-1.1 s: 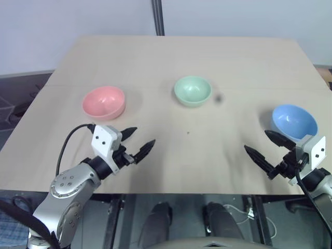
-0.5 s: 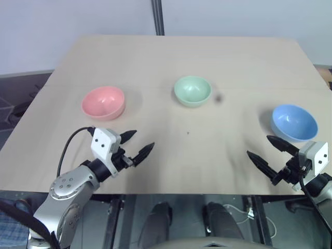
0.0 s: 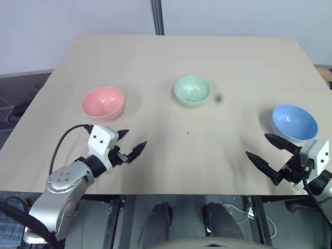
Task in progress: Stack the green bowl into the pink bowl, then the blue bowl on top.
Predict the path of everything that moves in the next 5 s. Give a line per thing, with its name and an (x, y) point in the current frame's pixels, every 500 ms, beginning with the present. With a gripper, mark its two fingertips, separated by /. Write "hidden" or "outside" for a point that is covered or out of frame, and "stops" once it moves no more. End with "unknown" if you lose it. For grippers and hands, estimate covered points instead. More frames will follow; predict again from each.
pink bowl: (104, 103) (102, 103) (99, 102) (104, 103) (140, 108) (168, 120) (180, 126) stops
left gripper: (129, 130)/(147, 141) (119, 121)/(133, 130) (114, 116)/(123, 121) (116, 114)/(120, 117) (146, 123)/(149, 128) (167, 137)/(168, 144) (176, 130)/(172, 147) (149, 101)/(155, 120) (104, 109)/(117, 123) (109, 118)/(120, 132) (111, 121)/(122, 135)
right gripper: (264, 134)/(245, 151) (259, 129)/(242, 150) (256, 125)/(239, 148) (255, 121)/(237, 146) (254, 120)/(237, 145) (249, 118)/(232, 142) (249, 118)/(232, 142) (250, 118)/(233, 141) (250, 113)/(234, 135) (221, 95)/(212, 116) (201, 89)/(198, 108)

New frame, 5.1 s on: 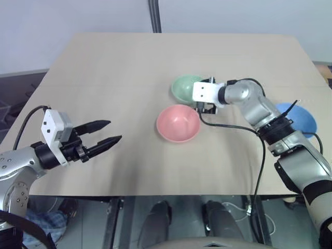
green bowl: (190, 91) (193, 83) (196, 74) (175, 91) (176, 121) (179, 120) stops
blue bowl: (294, 123) (294, 123) (294, 123) hidden (294, 123) (294, 123) (295, 121) (299, 123) (249, 105) (197, 95) (177, 107)
left gripper: (111, 121)/(122, 136) (111, 121)/(123, 135) (113, 121)/(124, 135) (117, 119)/(126, 135) (119, 114)/(128, 130) (132, 112)/(138, 131) (146, 110)/(148, 129) (151, 110)/(152, 129) (150, 113)/(150, 132) (147, 115)/(148, 134) (144, 117)/(145, 136)
right gripper: (197, 87)/(195, 106) (195, 90)/(194, 100) (197, 89)/(195, 95) (178, 103)/(177, 114) (179, 112)/(181, 130) (240, 108)/(233, 120) (276, 113)/(267, 124) (285, 127)/(281, 132) (244, 116)/(236, 124) (198, 110)/(190, 120) (177, 112)/(175, 125)

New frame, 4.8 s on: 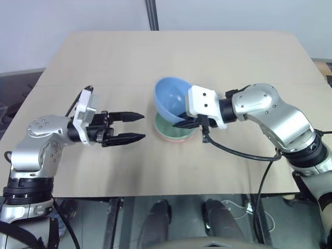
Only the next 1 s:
blue bowl: (176, 101) (178, 117) (178, 117)
left gripper: (145, 117)/(146, 135) (142, 118)/(144, 136) (131, 127)/(137, 143)
right gripper: (177, 116)/(172, 126) (178, 107)/(178, 125) (240, 114)/(233, 128)

